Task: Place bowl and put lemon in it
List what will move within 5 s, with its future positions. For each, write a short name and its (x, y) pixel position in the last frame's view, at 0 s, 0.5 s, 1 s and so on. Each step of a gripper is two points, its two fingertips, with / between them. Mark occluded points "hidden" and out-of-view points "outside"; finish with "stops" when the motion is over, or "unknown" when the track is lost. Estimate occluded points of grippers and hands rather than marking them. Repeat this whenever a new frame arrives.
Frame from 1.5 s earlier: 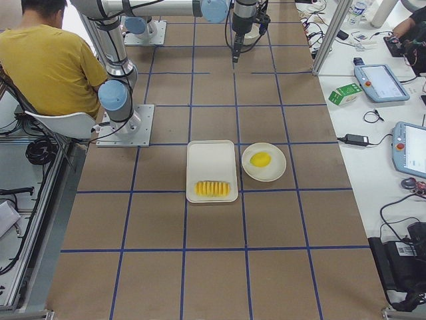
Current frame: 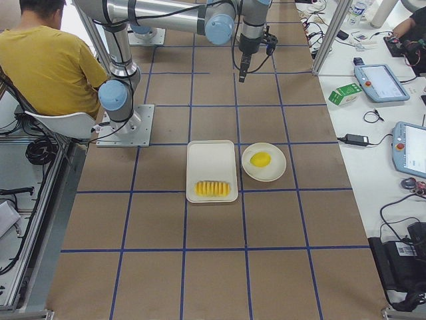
yellow lemon: (260, 159) (260, 159) (260, 159) (260, 159) (260, 159) (260, 159) (260, 150) (260, 131) (260, 111) (256, 92) (249, 74)
small white bowl: hidden hidden hidden hidden (246, 38) (243, 44) (242, 48) hidden hidden hidden hidden
right gripper: (242, 83)/(242, 78) (252, 103)/(252, 98) (258, 124)/(259, 118) (262, 145)/(263, 138) (264, 159)/(265, 152) (262, 164)/(263, 155) (261, 157)/(262, 148) (260, 138)/(261, 129) (259, 119)/(260, 109) (254, 99)/(256, 91) (248, 80)/(249, 72)
left gripper: (248, 29)/(248, 25) (248, 29)/(248, 26) (247, 29)/(247, 27) (246, 31)/(246, 27) (244, 34)/(244, 30) (241, 40)/(241, 37) (239, 46)/(239, 43) (238, 52)/(238, 48) (237, 57)/(237, 54) (236, 54)/(237, 51) (236, 48)/(237, 44)

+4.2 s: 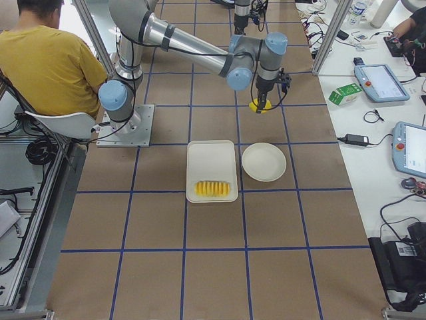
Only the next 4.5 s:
yellow lemon: (260, 105) (254, 87) (247, 68) (243, 59) (241, 60) (239, 62) stops
right gripper: (259, 113)/(260, 103) (253, 93)/(254, 85) (246, 74)/(247, 66) (242, 65)/(243, 58) (240, 66)/(240, 59) (238, 68)/(239, 61) (238, 69)/(239, 62) stops
left gripper: (236, 59)/(237, 55) (236, 52)/(237, 49) (236, 46)/(237, 42) (238, 40)/(239, 36) (242, 34)/(242, 30) (244, 29)/(245, 26) stops

